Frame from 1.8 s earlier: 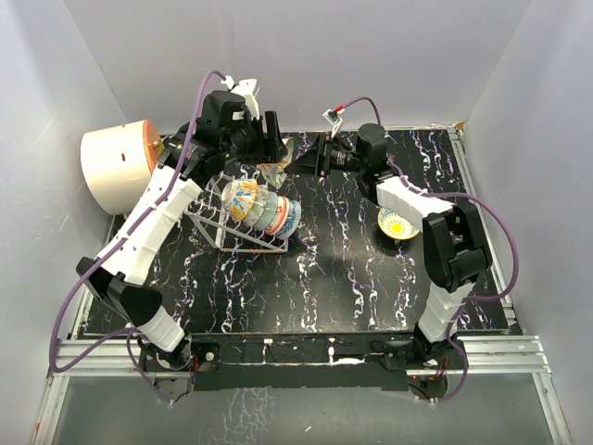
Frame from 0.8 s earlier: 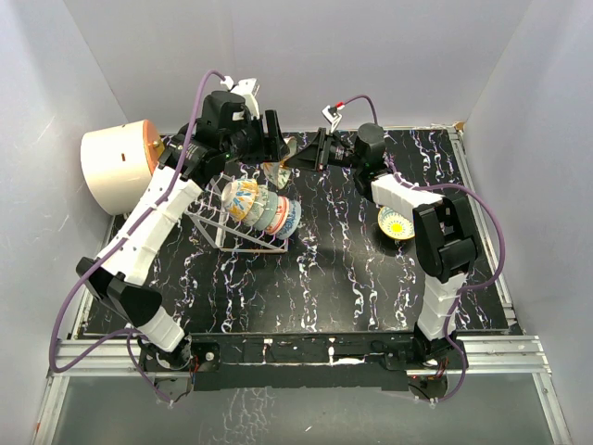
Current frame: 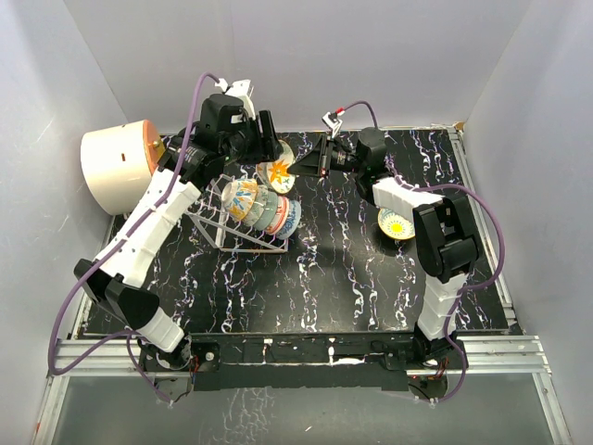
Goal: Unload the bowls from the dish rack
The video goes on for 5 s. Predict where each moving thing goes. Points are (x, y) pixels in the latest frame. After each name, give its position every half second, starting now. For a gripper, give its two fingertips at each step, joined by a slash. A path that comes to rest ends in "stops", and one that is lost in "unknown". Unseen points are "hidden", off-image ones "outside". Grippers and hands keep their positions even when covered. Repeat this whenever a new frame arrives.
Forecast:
orange flower and leaf bowl: (276, 167) (297, 162) (357, 165) (392, 179) (396, 196) (399, 212) (400, 217) stops
robot's left gripper: (262, 151)/(282, 149) (255, 151)/(289, 147) (247, 151)/(283, 149) (243, 159)/(279, 158) (241, 164)/(277, 163) (241, 166)/(276, 166) (241, 167)/(276, 166) (241, 164)/(276, 164) (241, 166)/(277, 165) (231, 181)/(267, 180) (227, 189)/(263, 191)
robot's right gripper: (287, 169)/(287, 169) (303, 167)/(304, 167) (370, 163)/(371, 164) (405, 213)/(406, 214) (415, 224)/(416, 225) (417, 229)/(418, 229) (413, 232)/(413, 233) (409, 224)/(415, 232) (414, 222)/(423, 233) stops

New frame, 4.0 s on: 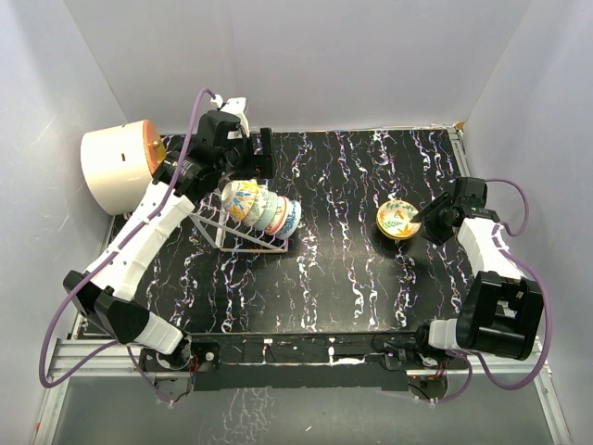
blue and orange patterned bowl: (241, 199) (241, 199) (241, 199) (241, 199) (241, 199) (241, 199) (240, 199) (240, 197) (238, 194) (241, 180) (255, 174)
robot's left gripper: (241, 166)/(277, 165) (231, 182)/(267, 181) (227, 190)/(263, 191) (226, 196)/(261, 198) (226, 196)/(259, 201) (227, 195)/(259, 200) (231, 193)/(256, 197) (231, 189)/(255, 194) (230, 185)/(254, 189) (232, 168)/(257, 172) (254, 166)/(278, 168)
robot's right gripper: (414, 222)/(423, 233) (413, 217)/(423, 229) (413, 217)/(422, 229) (412, 216)/(421, 228) (412, 216)/(421, 227) (411, 216)/(420, 227) (410, 216)/(419, 228) (409, 216)/(418, 227) (408, 216)/(417, 227) (408, 212)/(417, 224) (394, 188)/(406, 199)

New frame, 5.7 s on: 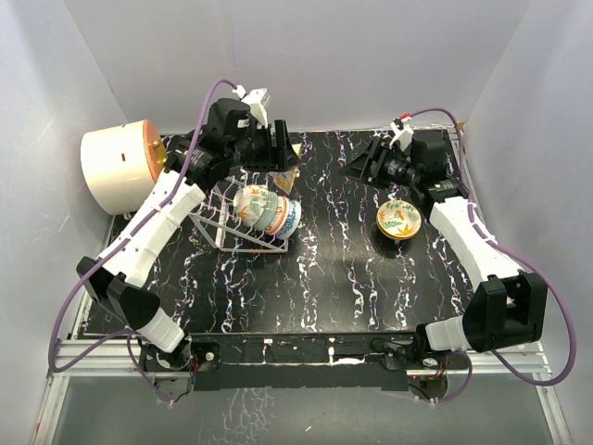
blue and orange patterned bowl: (285, 168) (312, 172) (313, 172) (315, 171) (318, 170) (321, 169) (328, 169) (357, 177) (389, 198) (401, 207) (401, 213)
robot's left gripper: (277, 160)/(299, 161) (300, 165)/(318, 164) (300, 163)/(318, 162) (302, 162)/(318, 162) (306, 163)/(321, 161) (307, 160)/(321, 158) (292, 159)/(317, 157) (263, 157)/(295, 159) (235, 177)/(271, 182) (232, 185)/(268, 189) (233, 188)/(269, 192)
robot's right gripper: (340, 170)/(351, 175) (315, 174)/(324, 176) (317, 172)/(327, 174) (331, 167)/(340, 170) (327, 169)/(332, 170) (328, 169)/(329, 169) (338, 172)/(339, 172) (372, 190)/(372, 191) (402, 213)/(403, 214) (413, 223)/(414, 224) (412, 228)/(413, 229)

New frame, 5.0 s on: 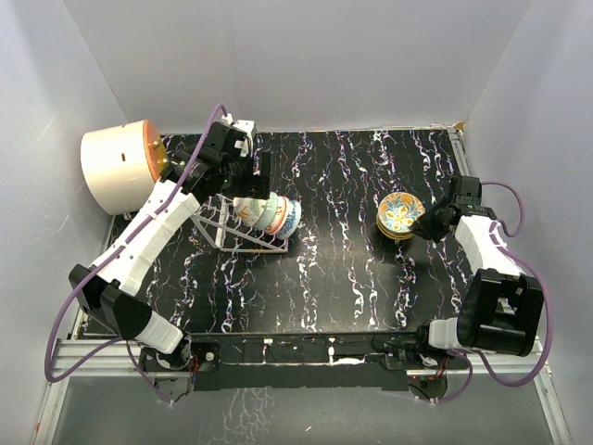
robot's left gripper: (233, 188)/(269, 192) (234, 188)/(269, 192) (235, 189)/(270, 193) (237, 190)/(272, 194) (239, 189)/(274, 193) (240, 190)/(275, 193) (237, 197)/(271, 200) (234, 199)/(269, 202) (239, 201)/(271, 205) stops
robot's right gripper: (412, 228)/(413, 229) (410, 228)/(412, 230) (407, 222)/(412, 231) (406, 223)/(412, 232) (413, 229)/(414, 231) (411, 229)/(413, 232) (416, 211)/(424, 221) (418, 205)/(427, 215) stops

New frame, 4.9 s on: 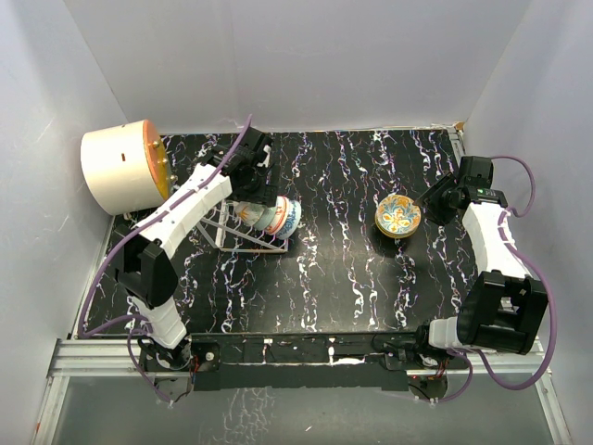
orange flower and leaf bowl: (252, 205) (251, 203) (250, 201) (251, 193) (257, 178) (290, 170) (322, 172) (328, 172) (334, 172) (335, 172) (340, 173)
robot's left gripper: (241, 201)/(269, 205) (242, 200)/(266, 204) (241, 194)/(264, 198) (240, 188)/(264, 192) (249, 168)/(273, 171) (284, 164)/(306, 163) (312, 168)/(330, 164) (322, 174)/(337, 167) (323, 170)/(338, 163) (322, 170)/(336, 162) (296, 169)/(319, 159)
robot's right gripper: (416, 204)/(424, 214) (416, 203)/(424, 213) (414, 203)/(422, 212) (409, 187)/(417, 198) (388, 185)/(399, 195) (379, 180)/(389, 190) (365, 175)/(373, 183) (346, 174)/(353, 181) (340, 179)/(344, 183) (341, 178)/(342, 179) (347, 180)/(347, 180)

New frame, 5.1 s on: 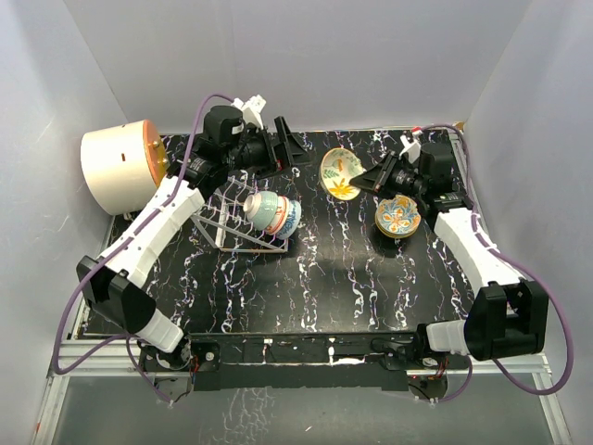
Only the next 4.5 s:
orange flower and leaf bowl: (342, 173) (377, 186) (388, 198) (398, 208) (399, 212) stops
robot's left gripper: (290, 169)/(314, 160) (254, 192)/(286, 188) (242, 196)/(276, 195) (241, 196)/(275, 195) (242, 196)/(275, 195) (242, 196)/(276, 195) (243, 199)/(277, 197) (243, 201)/(276, 200) (243, 203)/(276, 202) (241, 207)/(275, 209)
robot's right gripper: (352, 181)/(352, 181) (391, 197)/(392, 198) (408, 213)/(409, 214) (414, 220)/(415, 221) (415, 225)/(416, 226) (412, 220)/(418, 225) (416, 223)/(418, 224) (414, 227)/(415, 228) (416, 211)/(420, 215) (414, 202)/(424, 212)

